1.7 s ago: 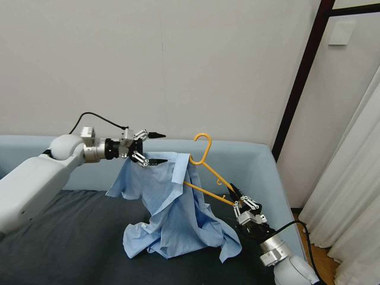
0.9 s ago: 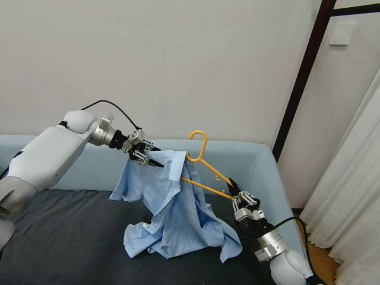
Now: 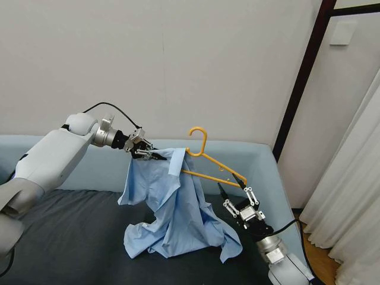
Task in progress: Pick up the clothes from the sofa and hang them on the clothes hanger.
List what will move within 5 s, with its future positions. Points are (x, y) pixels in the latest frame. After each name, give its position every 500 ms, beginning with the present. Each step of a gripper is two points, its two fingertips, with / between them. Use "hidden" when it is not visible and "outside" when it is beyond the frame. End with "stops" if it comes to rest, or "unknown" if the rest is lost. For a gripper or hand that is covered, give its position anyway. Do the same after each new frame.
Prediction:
light blue shirt: (177, 208) (175, 204) (176, 204) (176, 204) (176, 204) (176, 204) (177, 204) (176, 204) (177, 203) (188, 195) (196, 188)
orange plastic hanger: (192, 162) (195, 154) (198, 153) (200, 153) (199, 153) (200, 154) (201, 154) (200, 154) (199, 152) (201, 144) (204, 139)
robot's left gripper: (165, 156)/(165, 158) (166, 150)/(166, 151) (171, 150)/(170, 151) (171, 150)/(171, 151) (170, 149)/(170, 151) (172, 150)/(172, 151) (172, 150)/(172, 151) (172, 149)/(171, 151) (171, 149)/(170, 150) (171, 143)/(171, 145) (172, 133)/(172, 134)
robot's right gripper: (234, 176)/(221, 184) (232, 194)/(213, 200) (224, 199)/(207, 198) (220, 199)/(208, 199) (218, 197)/(210, 196) (211, 199)/(211, 199) (213, 199)/(204, 199) (212, 199)/(201, 199) (212, 195)/(210, 195) (244, 172)/(244, 172) (261, 156)/(261, 156)

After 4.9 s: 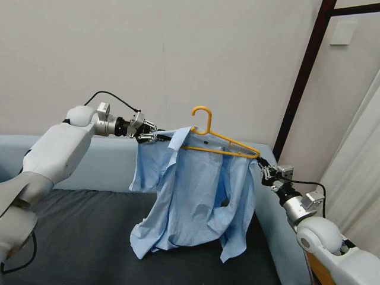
light blue shirt: (195, 189) (200, 182) (202, 180) (215, 181) (221, 185) (227, 185) (225, 183) (218, 182) (217, 195) (218, 198) (218, 199)
orange plastic hanger: (202, 139) (210, 139) (215, 143) (217, 137) (220, 142) (228, 141) (225, 137) (223, 135) (224, 156) (223, 160) (222, 162)
robot's left gripper: (171, 137)/(171, 138) (179, 126)/(179, 128) (187, 128)/(186, 129) (190, 133)/(190, 134) (190, 145)/(190, 146) (201, 144)/(201, 146) (196, 141)/(196, 142) (193, 136)/(193, 138) (194, 151)/(194, 153) (194, 157)/(194, 159) (193, 156)/(192, 157)
robot's right gripper: (258, 158)/(258, 158) (269, 149)/(269, 149) (269, 135)/(269, 135) (247, 155)/(247, 155) (237, 166)/(237, 166) (228, 176)/(228, 176) (229, 177)/(226, 181) (251, 155)/(239, 170) (266, 154)/(255, 175) (272, 163)/(261, 182) (269, 175)/(264, 185)

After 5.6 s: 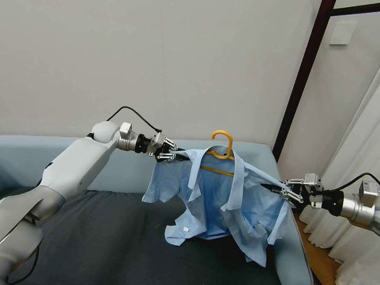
light blue shirt: (217, 199) (220, 184) (224, 167) (229, 162) (226, 160) (226, 157) (227, 154) (231, 155) (242, 173) (265, 174) (303, 148)
orange plastic hanger: (220, 162) (221, 144) (229, 111) (227, 103) (226, 101) (227, 99) (228, 97) (230, 99) (237, 119) (264, 115) (320, 74)
robot's left gripper: (190, 156)/(190, 158) (170, 120)/(173, 135) (175, 130)/(190, 145) (204, 150)/(216, 167) (217, 156)/(225, 168) (216, 156)/(218, 159) (209, 141)/(209, 141) (211, 150)/(211, 150) (194, 161)/(200, 167) (178, 168)/(192, 181) (169, 170)/(184, 183)
robot's right gripper: (265, 183)/(264, 183) (266, 166)/(265, 167) (269, 142)/(268, 142) (271, 131)/(271, 132) (270, 130)/(269, 130) (272, 129)/(272, 129) (274, 128)/(274, 128) (267, 125)/(267, 125) (274, 135)/(274, 135) (284, 121)/(284, 121) (356, 85)/(356, 85)

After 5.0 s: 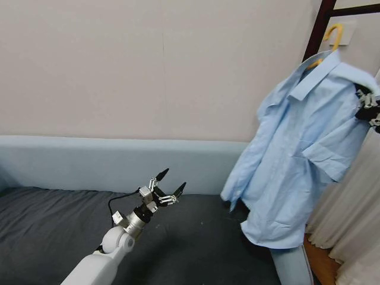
light blue shirt: (303, 148) (327, 154) (333, 146) (322, 132) (318, 123) (313, 114) (311, 110) (310, 112) (313, 113) (318, 111) (321, 114)
orange plastic hanger: (320, 74) (357, 73) (367, 74) (347, 64) (343, 54) (339, 44) (336, 42) (333, 46) (336, 45) (344, 40) (348, 42)
robot's left gripper: (169, 170)/(184, 183) (170, 169)/(186, 181) (168, 168)/(184, 179) (165, 169)/(181, 179) (163, 169)/(179, 179) (162, 171)/(178, 180) (161, 171)/(177, 181) stops
robot's right gripper: (356, 85)/(356, 85) outside outside (359, 79)/(359, 79) (359, 52)/(359, 52) (348, 51)/(348, 51) (344, 58)/(344, 58) (344, 59)/(344, 59) (359, 50)/(359, 50) (371, 47)/(371, 47) (370, 48)/(370, 48)

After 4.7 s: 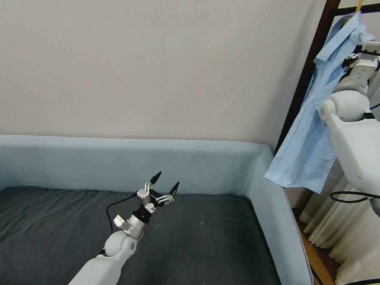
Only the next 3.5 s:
light blue shirt: (319, 110) (322, 116) (321, 116) (319, 115) (311, 112) (310, 104) stops
orange plastic hanger: (347, 38) (349, 44) (350, 46) (346, 46) (337, 47) (333, 47) stops
robot's left gripper: (161, 173)/(177, 182) (158, 174)/(174, 183) (157, 174)/(174, 183) (154, 175)/(170, 184) (154, 174)/(171, 183) (131, 167)/(150, 168) (95, 188)/(121, 186) (116, 196)/(142, 194)
robot's right gripper: (372, 41)/(372, 41) (372, 51)/(372, 51) (368, 60)/(367, 60) (356, 59)/(355, 59) (336, 62)/(323, 61) (321, 79)/(292, 81) (293, 156)/(266, 158) (322, 207)/(290, 204)

